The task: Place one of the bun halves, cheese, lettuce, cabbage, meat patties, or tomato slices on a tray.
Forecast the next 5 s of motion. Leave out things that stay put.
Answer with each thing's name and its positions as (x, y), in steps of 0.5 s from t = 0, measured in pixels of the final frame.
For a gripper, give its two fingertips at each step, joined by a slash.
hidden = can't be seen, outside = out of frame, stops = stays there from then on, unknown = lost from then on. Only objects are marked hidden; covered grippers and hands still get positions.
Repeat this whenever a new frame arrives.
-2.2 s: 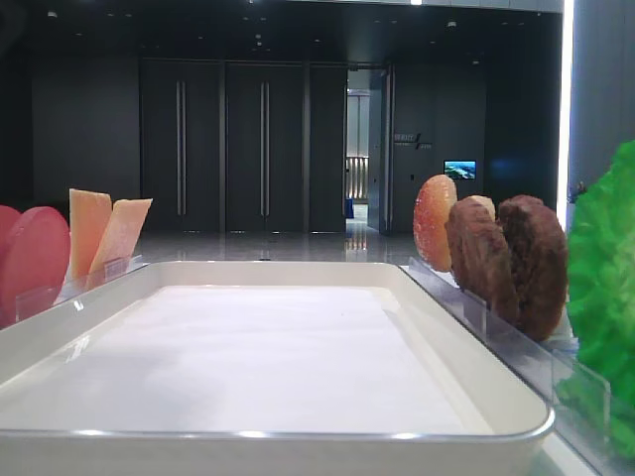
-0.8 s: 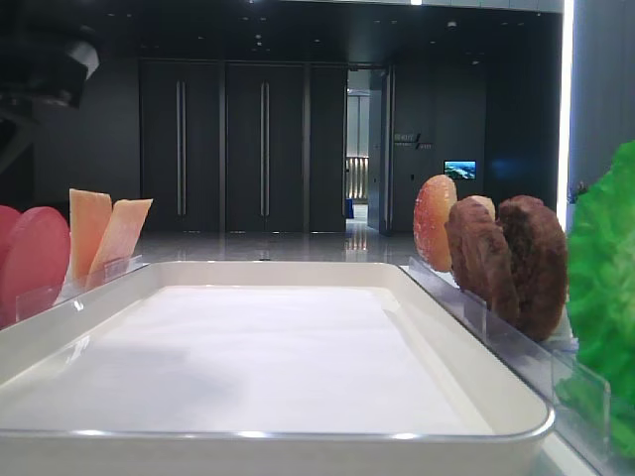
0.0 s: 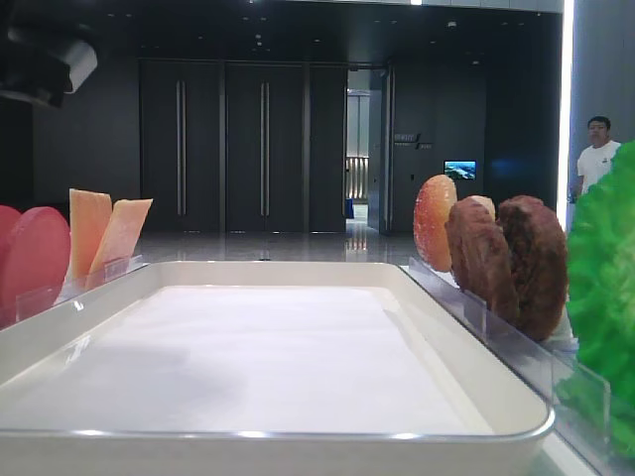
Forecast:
toasted bun half: hidden hidden hidden hidden (26, 167) (126, 195) (227, 248) (258, 286) (254, 311) (243, 331) (232, 352)
black robot gripper: outside outside outside outside outside outside (205, 194)/(161, 227) (235, 234)/(193, 269) (231, 258)/(190, 293) (224, 267)/(163, 323) (215, 267)/(135, 341)

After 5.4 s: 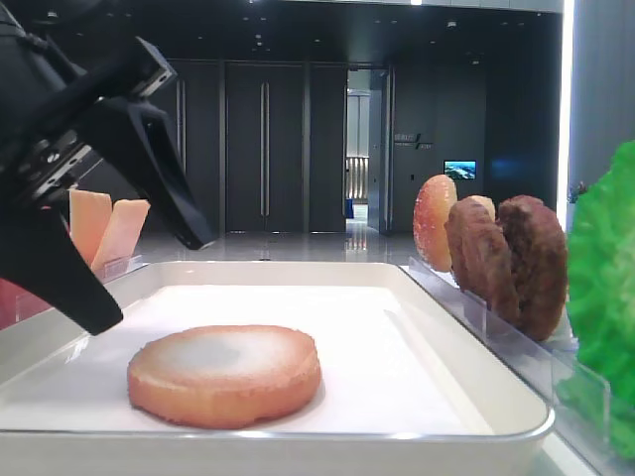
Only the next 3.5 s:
black robot gripper: (202, 243)/(108, 325) (136, 152)/(25, 224) outside outside outside outside outside outside

